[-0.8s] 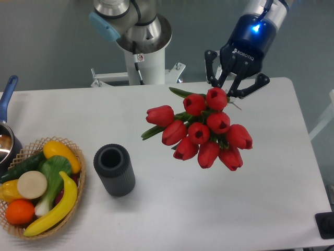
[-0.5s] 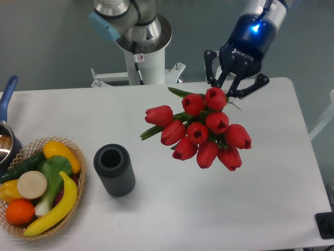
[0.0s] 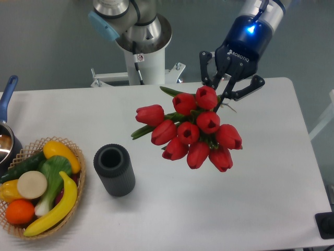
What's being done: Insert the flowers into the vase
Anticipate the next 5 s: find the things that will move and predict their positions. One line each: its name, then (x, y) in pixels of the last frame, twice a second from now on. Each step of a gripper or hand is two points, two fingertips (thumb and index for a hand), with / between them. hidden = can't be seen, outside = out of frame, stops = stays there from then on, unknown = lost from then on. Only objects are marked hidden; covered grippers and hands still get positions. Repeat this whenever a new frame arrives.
red tulip bouquet: (190, 129) (157, 124) (123, 120) (90, 115) (67, 120) (69, 113) (81, 112) (87, 116) (87, 123) (85, 132) (85, 140)
gripper: (213, 115)/(203, 109) (209, 118)/(199, 113) (177, 131)/(167, 123) (134, 128)/(126, 119) (103, 135)/(98, 127) (98, 135)/(95, 128) (102, 133)/(99, 127) (105, 140)/(101, 134) (107, 144)/(103, 138) (106, 152)/(103, 146) (107, 156)/(104, 150)

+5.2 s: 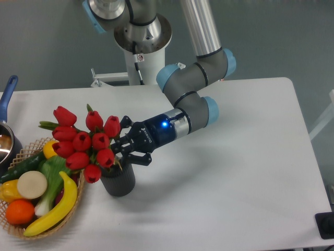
red tulip bouquet: (85, 143) (83, 147) (82, 151) (81, 154) (84, 155) (91, 153) (94, 153) (94, 153) (93, 156) (87, 167) (82, 177)
dark grey ribbed vase: (114, 170) (114, 170) (114, 170) (115, 170) (116, 171) (117, 172) (117, 173) (117, 173) (116, 175) (112, 184) (109, 192)
human hand: outside outside outside outside outside outside outside outside (106, 206)/(145, 183) (100, 209)/(138, 186) (94, 213)/(132, 189)
gripper: (107, 157)/(104, 151) (105, 160)/(102, 154) (107, 164)/(103, 158) (110, 163)/(106, 157) (111, 166)/(104, 153) (114, 167)/(104, 150) (143, 166)/(122, 139) (159, 162)/(136, 137) (187, 140)/(158, 121) (239, 101)/(205, 93) (262, 73)/(230, 63)

